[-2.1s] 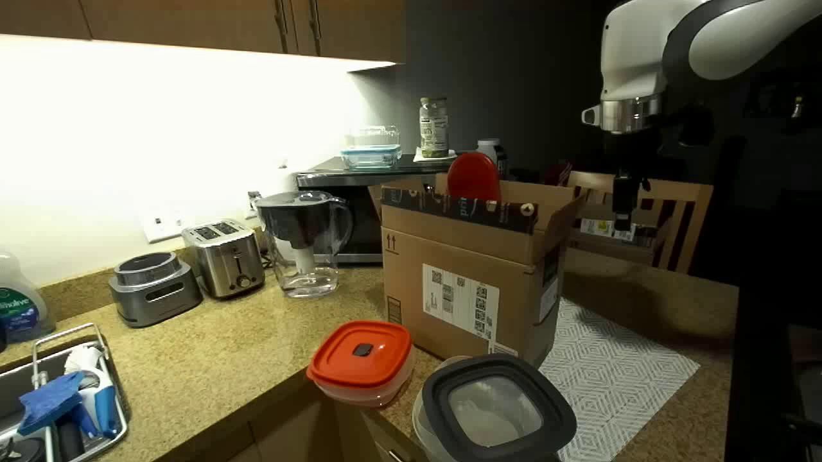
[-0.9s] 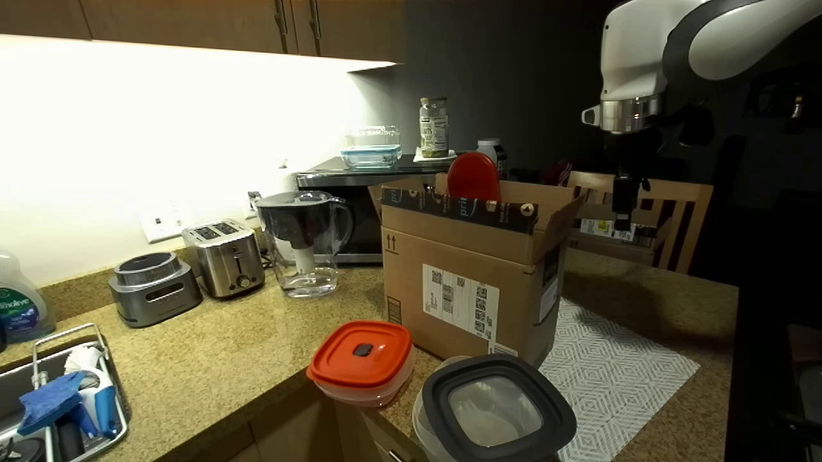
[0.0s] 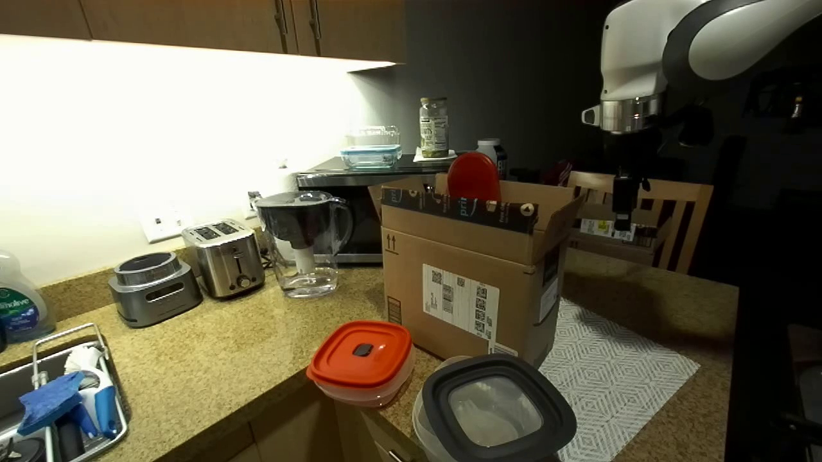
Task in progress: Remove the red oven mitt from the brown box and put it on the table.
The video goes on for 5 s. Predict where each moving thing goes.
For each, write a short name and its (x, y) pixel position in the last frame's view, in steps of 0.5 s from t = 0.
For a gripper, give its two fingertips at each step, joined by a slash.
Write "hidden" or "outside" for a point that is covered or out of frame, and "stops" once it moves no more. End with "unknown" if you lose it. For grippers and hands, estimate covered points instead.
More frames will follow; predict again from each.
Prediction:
black robot gripper: (622, 231)/(624, 218) (622, 231)/(624, 218) (622, 227)/(624, 214) (625, 178)/(630, 169) (602, 114)/(618, 113) (551, 81)/(577, 81) (514, 82)/(545, 82) (492, 102)/(525, 99) (468, 128)/(500, 122) (451, 150)/(481, 143) (444, 164)/(473, 156)

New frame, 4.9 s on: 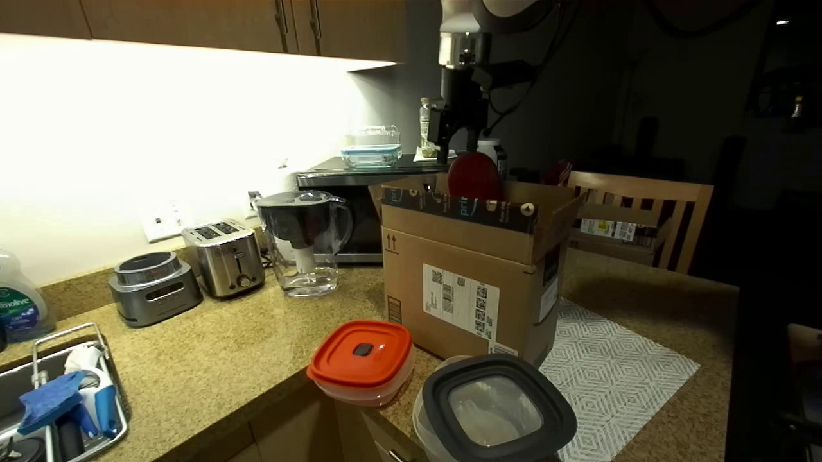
red oven mitt: (471, 235) (471, 235) (471, 235) (471, 235) (471, 235) (475, 203) (496, 172) (520, 159) (533, 164) (544, 171) (558, 172)
brown cardboard box: (474, 269) (474, 269) (474, 269) (474, 269) (474, 269) (469, 269) (492, 264) (519, 263) (532, 270) (540, 272) (544, 273)
black robot gripper: (442, 163)/(471, 155) (449, 165)/(479, 158) (452, 169)/(480, 160) (457, 172)/(479, 163) (466, 175)/(471, 169) (472, 135)/(477, 131) (490, 98)/(495, 95) (510, 81)/(515, 77) (524, 88)/(529, 84) (538, 95)/(543, 91) (561, 98)/(565, 95)

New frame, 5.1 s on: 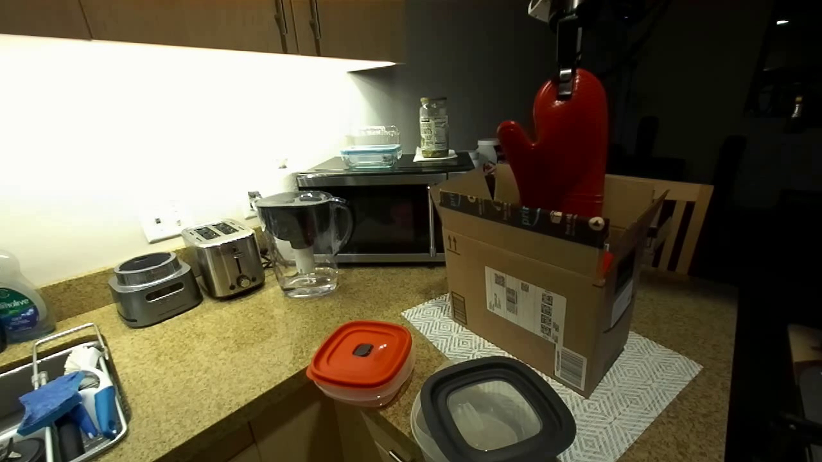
red oven mitt: (560, 172) (569, 170) (576, 158) (582, 142) (583, 138) (583, 132) (583, 126) (581, 117) (578, 113) (581, 99) (587, 81)
brown cardboard box: (545, 273) (545, 274) (562, 270) (586, 263) (588, 261) (588, 260) (587, 259) (579, 259) (569, 260) stops
black robot gripper: (564, 99)/(568, 95) (578, 95)/(581, 91) (589, 77)/(592, 73) (600, 56)/(602, 52) (601, 52)/(604, 48) (602, 46)/(604, 42) (602, 40)/(605, 36) (598, 29)/(601, 26) (588, 30)/(591, 26) outside outside

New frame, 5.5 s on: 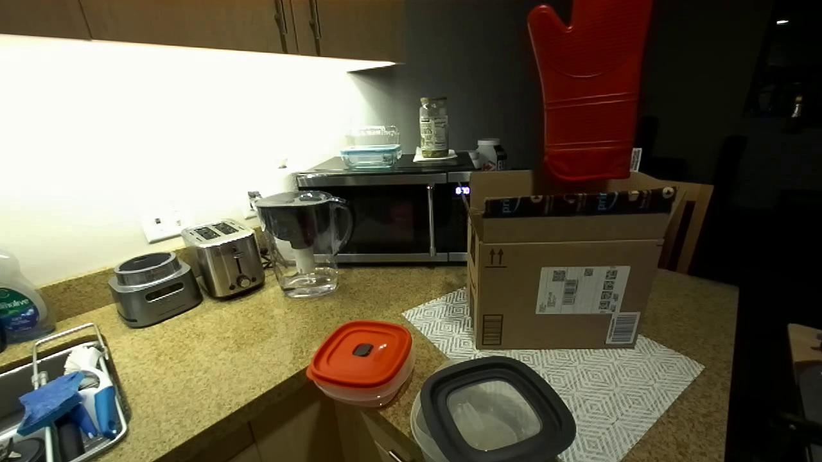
red oven mitt: (592, 64) (599, 43) (608, 36) (620, 59) (624, 98) (627, 148) (642, 191) (653, 216) (647, 223) (629, 233) (624, 269)
black robot gripper: outside outside outside outside outside (639, 46)/(644, 43) (646, 106)/(651, 104) (652, 136)/(658, 135) (645, 151)/(650, 150) (630, 161)/(635, 159) (619, 200)/(619, 195)

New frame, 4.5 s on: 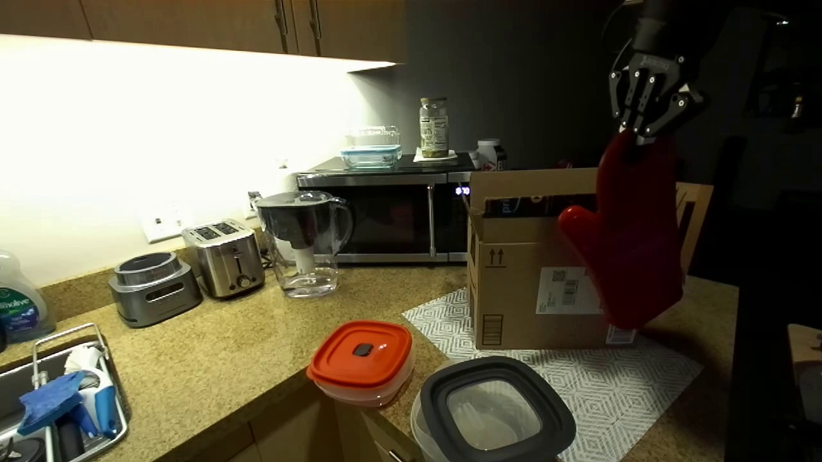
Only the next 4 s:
red oven mitt: (629, 231) (625, 267) (622, 291) (606, 299) (587, 300) (584, 340) (584, 385) stops
black robot gripper: (631, 158)/(636, 157) (620, 197)/(620, 193) (609, 226)/(608, 220) (584, 243)/(584, 236) (555, 252)/(556, 244) (545, 240)/(542, 225) (538, 225)/(531, 202) (555, 194)/(546, 175) (575, 159)/(565, 148)

